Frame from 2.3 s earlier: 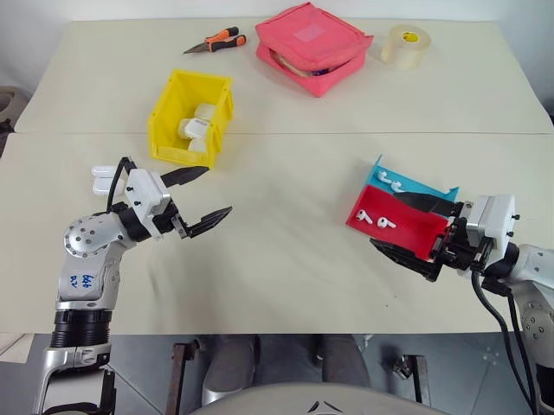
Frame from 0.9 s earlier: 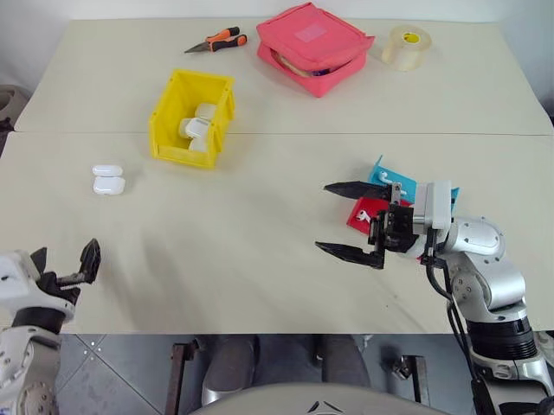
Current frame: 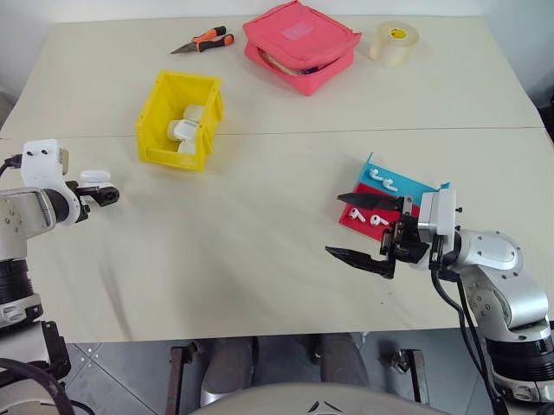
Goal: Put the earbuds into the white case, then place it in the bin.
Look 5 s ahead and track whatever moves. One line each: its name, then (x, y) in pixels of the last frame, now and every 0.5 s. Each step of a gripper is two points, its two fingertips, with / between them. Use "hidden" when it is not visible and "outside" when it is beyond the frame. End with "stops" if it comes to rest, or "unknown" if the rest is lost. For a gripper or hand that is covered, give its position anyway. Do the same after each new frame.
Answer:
white earbud charging case: (97, 185) (105, 177) (114, 166) (148, 168) (268, 197) (316, 220) stops
left gripper: (108, 192)/(119, 195) (111, 182)/(129, 189) (112, 169)/(139, 179) (141, 168)/(173, 184) (262, 190)/(286, 224) (311, 207)/(329, 251) stops
right gripper: (337, 197)/(325, 248) (338, 197)/(324, 247) (339, 196)/(324, 245) (354, 201)/(338, 249) (427, 231)/(399, 272) (433, 232)/(407, 274) (399, 211)/(381, 250) (385, 208)/(378, 233) (381, 211)/(377, 230) (379, 217)/(377, 229) (385, 214)/(382, 225)

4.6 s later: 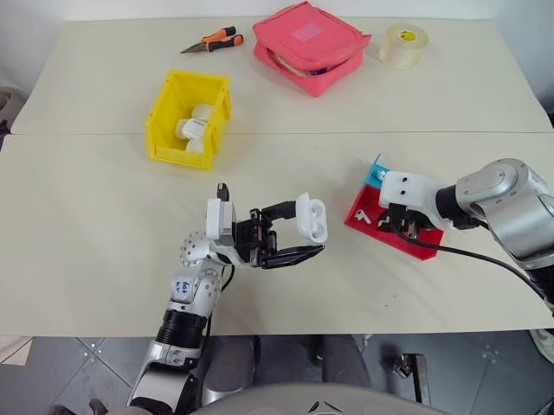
white earbud charging case: (312, 219) (313, 222) (307, 217) (304, 213) (303, 211) (302, 211) (304, 212) (297, 207) (282, 202) (279, 202) (291, 208)
white earbud: (384, 223) (390, 219) (383, 168) (328, 173) (320, 177) (312, 185) (312, 194) (304, 195) (287, 192) (283, 193) (296, 198)
left gripper: (306, 206)/(325, 247) (307, 208)/(325, 252) (303, 206)/(319, 246) (300, 204)/(316, 244) (299, 201)/(314, 241) (298, 201)/(314, 240) (301, 202)/(315, 241) (293, 197)/(309, 236) (278, 192)/(296, 229) (275, 193)/(293, 228) (287, 197)/(305, 234)
right gripper: (378, 219)/(377, 228) (386, 213)/(383, 224) (380, 160)/(373, 174) (324, 164)/(318, 177) (316, 169)/(310, 180) (309, 177)/(303, 188) (310, 186)/(304, 198) (364, 189)/(347, 215) (433, 200)/(403, 234) (449, 181)/(421, 213) (420, 162)/(401, 194)

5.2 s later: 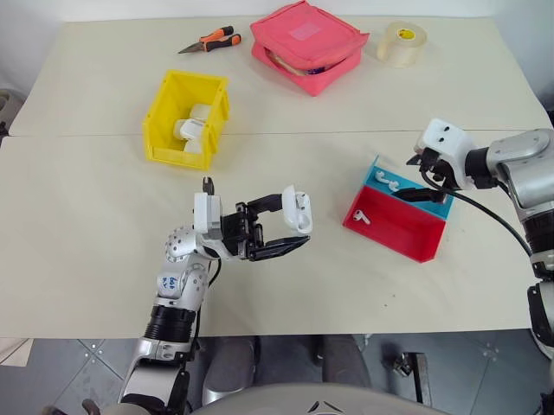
white earbud charging case: (297, 210) (298, 210) (299, 209) (299, 208) (304, 201) (302, 198) (301, 196) (301, 196) (300, 196) (305, 190) (311, 181)
white earbud: (301, 201) (302, 200) (303, 199) (304, 198) (308, 191) (307, 187) (306, 186) (305, 186) (305, 186) (309, 180) (315, 171)
white earbud: (395, 187) (391, 185) (390, 184) (391, 184) (388, 183) (389, 183) (389, 183) (391, 179) (394, 167) (383, 152) (348, 162)
white earbud: (381, 177) (377, 176) (374, 175) (371, 174) stops
left gripper: (293, 199)/(311, 237) (294, 198)/(312, 236) (295, 197)/(313, 235) (295, 196)/(313, 234) (299, 190)/(317, 227) (297, 187)/(316, 224) (296, 186)/(315, 223) (296, 186)/(315, 222) (295, 186)/(314, 223) (300, 181)/(318, 218) (305, 173)/(324, 209)
right gripper: (406, 163)/(391, 194) (395, 169)/(387, 190) (393, 177)/(389, 190) (397, 182)/(394, 192) (397, 179)/(394, 189) (385, 171)/(380, 189) (383, 172)/(381, 190) (388, 170)/(385, 186) (394, 162)/(390, 173) (383, 147)/(378, 158) (348, 157)/(342, 167)

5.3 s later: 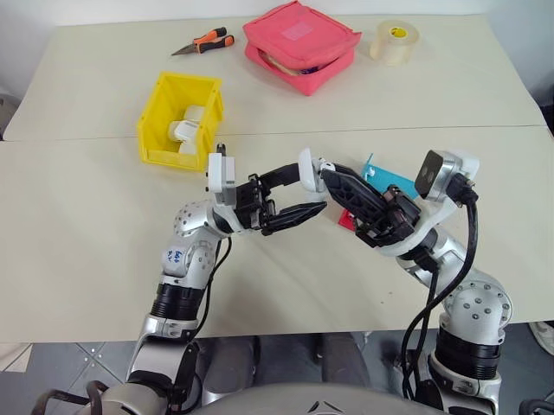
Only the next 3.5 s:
white earbud charging case: (314, 175) (310, 174) (299, 179) (297, 211) (291, 215) (245, 185) (201, 135) (183, 116)
white earbud: (319, 165) (315, 164) (305, 170) hidden hidden hidden hidden hidden
white earbud: (327, 168) (324, 176) (309, 188) hidden hidden hidden hidden hidden
left gripper: (309, 169)/(327, 203) (306, 169)/(323, 202) (296, 172)/(311, 206) (294, 196)/(302, 232) (287, 200)/(296, 234) (235, 176)/(256, 201) (188, 134)/(215, 145) (163, 102)/(198, 107)
right gripper: (327, 163)/(320, 172) (324, 170)/(318, 181) (340, 178)/(333, 193) (312, 191)/(309, 198) (312, 207)/(309, 216) (358, 198)/(345, 222) (364, 173)/(341, 210) (364, 159)/(336, 203)

